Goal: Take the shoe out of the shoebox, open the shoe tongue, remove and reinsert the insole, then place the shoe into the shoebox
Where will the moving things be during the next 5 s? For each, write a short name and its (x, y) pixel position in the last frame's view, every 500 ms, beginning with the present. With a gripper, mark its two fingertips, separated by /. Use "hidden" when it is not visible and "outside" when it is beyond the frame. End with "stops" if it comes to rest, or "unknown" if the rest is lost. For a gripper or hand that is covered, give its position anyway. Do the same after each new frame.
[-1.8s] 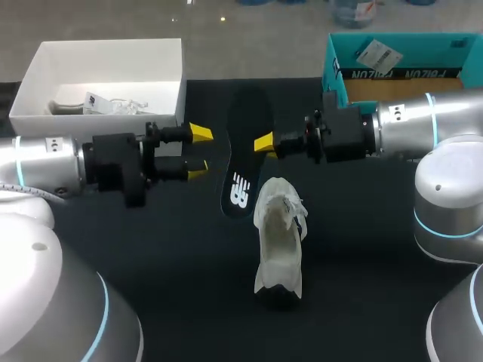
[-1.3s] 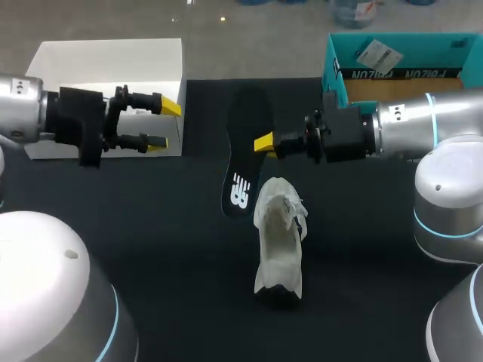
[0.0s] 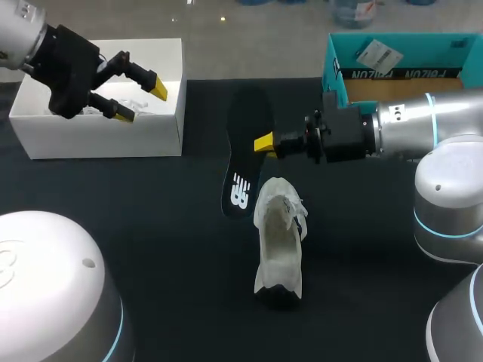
robot's left gripper: (164, 96)/(135, 116) (182, 81)/(148, 97) (221, 85)/(181, 99) (252, 87)/(208, 100) (253, 86)/(209, 98) (253, 86)/(209, 99) (253, 86)/(209, 99) (250, 81)/(208, 98) (211, 96)/(185, 121) (180, 112)/(170, 139) (181, 113)/(176, 139)

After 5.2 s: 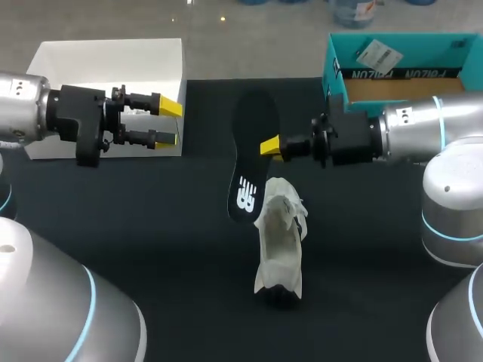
black insole with white logo: (253, 154) (253, 154) (253, 154) (253, 154) (253, 153) (246, 154) (238, 156) (231, 158) (227, 160) (223, 162) (220, 162)
robot's left gripper: (181, 112)/(177, 138) (213, 124)/(211, 146) (238, 127)/(234, 148) (245, 128)/(241, 149) (250, 133)/(248, 140) (247, 139)/(247, 140) (235, 141)/(235, 142) (226, 143)/(226, 145) (224, 146)/(224, 148) (219, 147)/(218, 148) (217, 145)/(216, 147)
robot's right gripper: (261, 151)/(261, 152) (261, 151)/(261, 152) (261, 151)/(261, 152) (261, 151)/(261, 152) (261, 151)/(261, 152) (260, 150)/(261, 153) (272, 150)/(285, 164) (290, 148)/(308, 158) (291, 152)/(309, 159) (325, 168)/(338, 162) (350, 163)/(367, 159)

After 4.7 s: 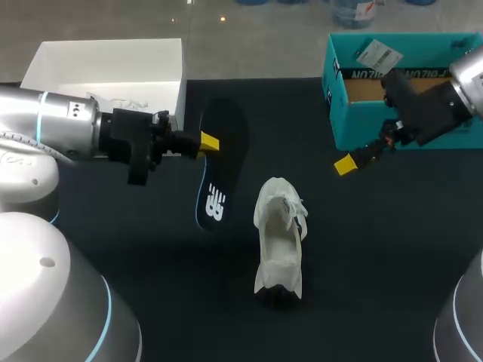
black insole with white logo: (221, 162) (220, 162) (219, 161) (219, 161) (219, 161) (219, 161) (219, 161) (219, 161) (219, 168) (221, 204) (223, 239)
robot's left gripper: (218, 146)/(217, 148) (217, 145)/(216, 147) (215, 145)/(215, 147) (215, 145)/(214, 147) (215, 145)/(214, 147) (215, 145)/(214, 147) (215, 145)/(214, 147) (215, 145)/(214, 147) (215, 145)/(214, 147) (209, 175)/(208, 177) (219, 217)/(218, 220)
robot's right gripper: (339, 171)/(353, 163) (350, 163)/(367, 159) (352, 164)/(368, 158) (388, 164)/(397, 146) (408, 156)/(412, 133) (415, 151)/(412, 126) (413, 149)/(408, 123) stops

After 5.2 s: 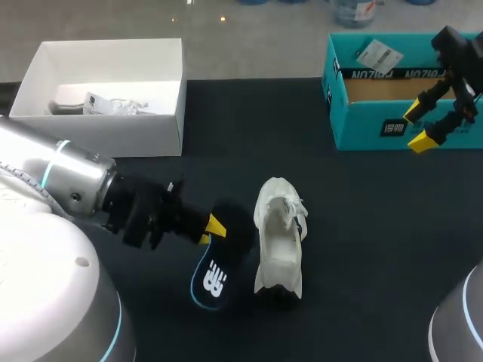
black insole with white logo: (223, 253) (232, 264) (236, 269) (243, 271) (253, 273) (253, 271) (254, 271) (260, 274) (270, 269) (277, 260) (279, 255)
robot's left gripper: (224, 235)/(223, 238) (236, 251)/(234, 254) (237, 249)/(235, 252) (242, 264)/(240, 267) (251, 259)/(250, 261) (252, 255)/(251, 258) (254, 258)/(253, 261) (260, 260)/(259, 263) (267, 256)/(266, 259) (274, 248)/(273, 251) (278, 244)/(277, 247)

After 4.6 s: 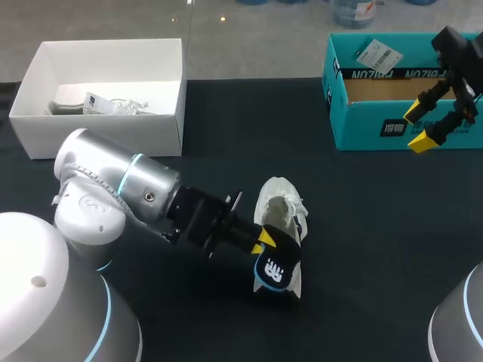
black insole with white logo: (278, 258) (279, 255) (281, 251) (282, 249) (282, 249) (281, 248) (280, 243) (280, 239) stops
robot's left gripper: (275, 247)/(273, 250) (278, 242)/(277, 245) (276, 237)/(275, 239) (278, 236)/(277, 238) (280, 232)/(273, 242) (278, 245)/(274, 250) (274, 244)/(273, 246) (275, 235)/(274, 237) (281, 231)/(273, 244) (278, 240)/(273, 249) (276, 238)/(274, 241)

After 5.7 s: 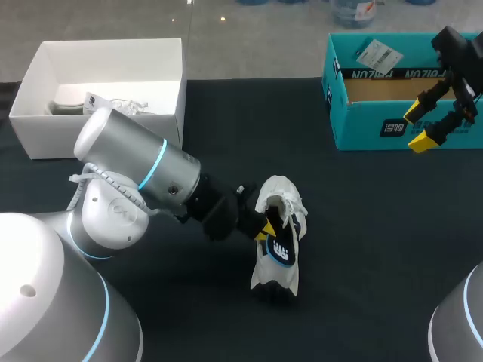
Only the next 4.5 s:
robot's left gripper: (274, 235)/(273, 237) (277, 233)/(272, 239) (279, 242)/(275, 246) (277, 237)/(276, 238) (275, 240)/(274, 241) (274, 235)/(269, 241) (277, 241)/(276, 242) (273, 240)/(271, 241) (272, 244)/(271, 245) (281, 225)/(261, 244)

